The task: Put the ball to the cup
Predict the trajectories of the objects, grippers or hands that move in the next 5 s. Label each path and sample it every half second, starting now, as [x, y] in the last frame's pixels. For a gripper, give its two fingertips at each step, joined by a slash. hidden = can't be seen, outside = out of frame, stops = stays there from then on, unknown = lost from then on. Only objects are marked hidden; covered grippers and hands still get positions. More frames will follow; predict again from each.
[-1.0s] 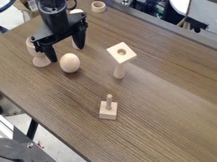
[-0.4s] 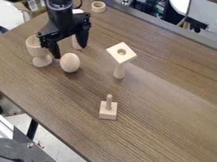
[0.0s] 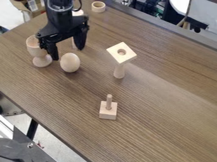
wooden ball: [70, 63] [69, 63] [68, 63] [68, 59] [70, 35] [63, 30] [49, 30] [43, 29] [38, 29] [35, 30] [36, 33]
wooden egg cup: [39, 50] [39, 50] [39, 50] [39, 50] [39, 50] [39, 50] [39, 50] [36, 50] [40, 47] [41, 46] [40, 46]
black robot gripper: [56, 60]/[81, 49] [57, 67]/[82, 57] [58, 73]/[82, 62] [59, 70]/[79, 60] [62, 48]/[83, 37] [56, 43]/[77, 31] [44, 42]/[63, 31] [38, 41]/[57, 29] [34, 42]/[52, 29] [31, 43]/[49, 29] [30, 43]/[50, 29]

